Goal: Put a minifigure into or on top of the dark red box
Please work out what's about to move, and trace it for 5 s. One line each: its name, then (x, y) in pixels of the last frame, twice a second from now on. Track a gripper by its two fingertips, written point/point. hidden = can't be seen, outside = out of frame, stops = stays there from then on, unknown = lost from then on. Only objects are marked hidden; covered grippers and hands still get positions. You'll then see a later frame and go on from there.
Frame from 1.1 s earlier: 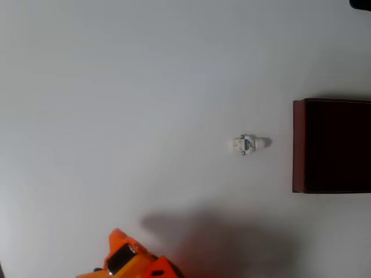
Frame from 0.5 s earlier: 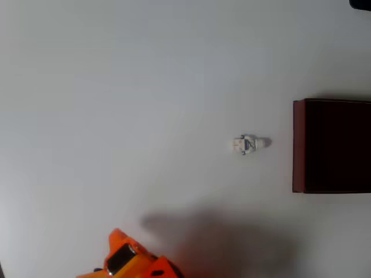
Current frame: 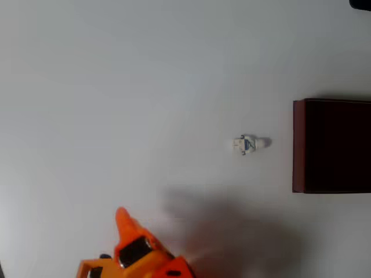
gripper: (133, 218)/(126, 211) (182, 176)/(172, 156) (230, 163)/(224, 143) (249, 149)/(245, 128) (257, 153)/(254, 132) (253, 156)/(250, 136) (255, 151)/(253, 131) (255, 150)/(254, 144) (256, 152)/(256, 147) (340, 167)/(343, 162) (358, 158)/(366, 147)

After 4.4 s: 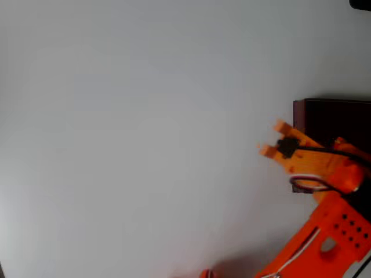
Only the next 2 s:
gripper: (326, 167)/(329, 162) (361, 158)/(369, 148) (319, 149)/(322, 141) (156, 183)/(152, 174) (129, 221)/(129, 221)

